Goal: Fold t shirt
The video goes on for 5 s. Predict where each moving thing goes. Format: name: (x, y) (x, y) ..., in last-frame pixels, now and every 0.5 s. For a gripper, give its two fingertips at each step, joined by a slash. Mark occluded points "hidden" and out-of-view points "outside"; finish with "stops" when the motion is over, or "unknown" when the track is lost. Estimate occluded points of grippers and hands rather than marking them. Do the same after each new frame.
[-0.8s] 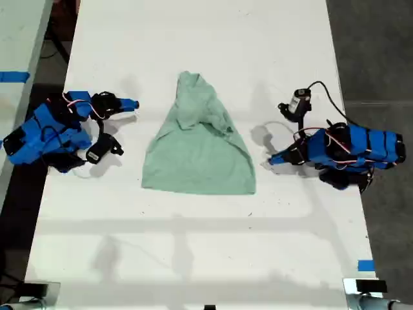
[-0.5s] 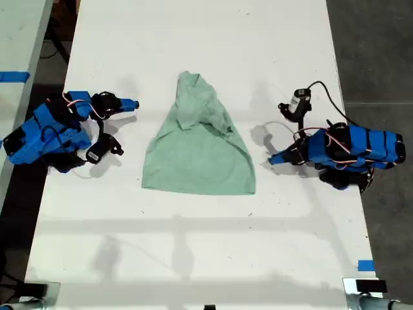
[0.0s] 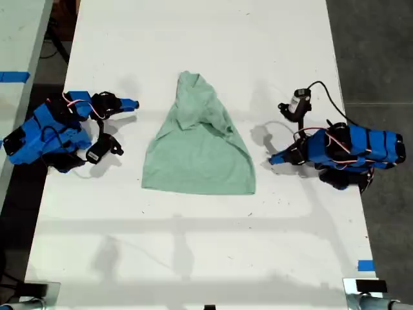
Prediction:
robot's right gripper: (274, 159)/(272, 160) (274, 159)/(272, 160) (274, 159)/(272, 160) (274, 159)/(272, 160) (274, 159)/(272, 160) (276, 148)/(274, 149) (298, 122)/(295, 118) (279, 154)/(276, 153) (260, 163)/(253, 164) (247, 168)/(239, 168) (241, 166)/(232, 167)

